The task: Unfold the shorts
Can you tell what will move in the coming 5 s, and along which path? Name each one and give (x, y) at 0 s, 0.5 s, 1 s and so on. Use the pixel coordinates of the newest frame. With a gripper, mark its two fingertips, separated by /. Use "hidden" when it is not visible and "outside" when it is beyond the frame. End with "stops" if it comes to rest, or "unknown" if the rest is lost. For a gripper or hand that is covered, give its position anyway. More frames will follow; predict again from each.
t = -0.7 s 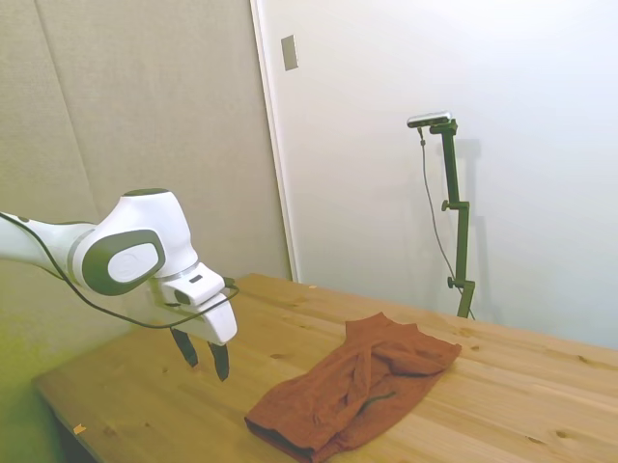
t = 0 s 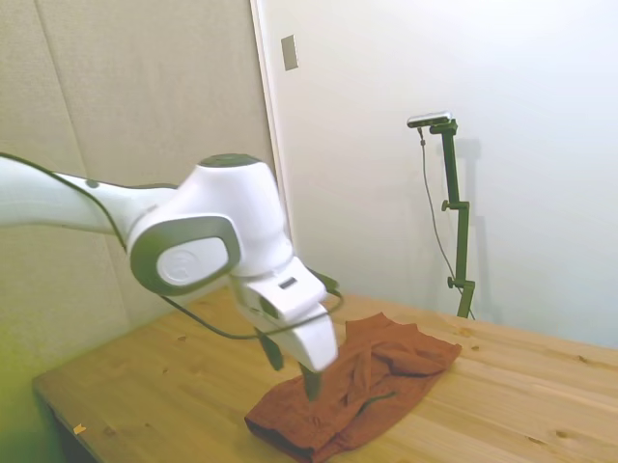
rust-orange shorts: (353, 387) (353, 387) (353, 387) (353, 387) (353, 387) (353, 387) (346, 388) (342, 388) stops
gripper: (329, 405)/(297, 375) (340, 445)/(306, 403) (330, 451)/(296, 409) (329, 443)/(299, 408) (321, 441)/(304, 421) (317, 428)/(314, 424) (277, 366)/(277, 366) (252, 361)/(252, 361) (232, 352)/(218, 345) (252, 335)/(225, 322) (404, 356)/(367, 331)

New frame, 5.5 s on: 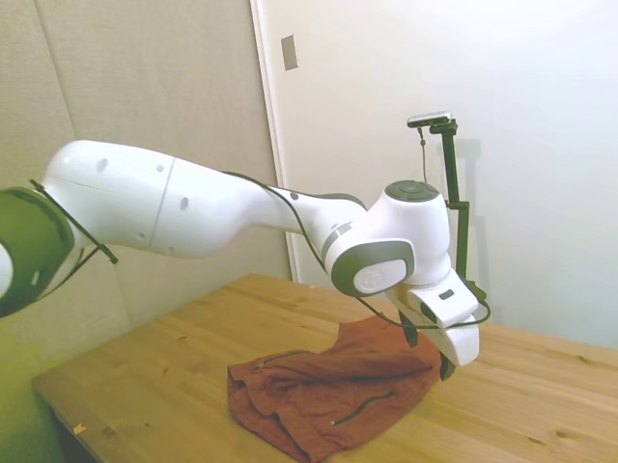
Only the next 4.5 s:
rust-orange shorts: (339, 390) (339, 390) (339, 390) (339, 390) (339, 388) (337, 383) stops
gripper: (445, 375)/(417, 344) (442, 371)/(416, 342) (432, 372)/(411, 348) (429, 371)/(419, 359) (420, 356)/(419, 355) (377, 286)/(377, 286) (325, 271)/(325, 271) (297, 274)/(297, 274) (303, 270)/(300, 268) (317, 314)/(302, 306)

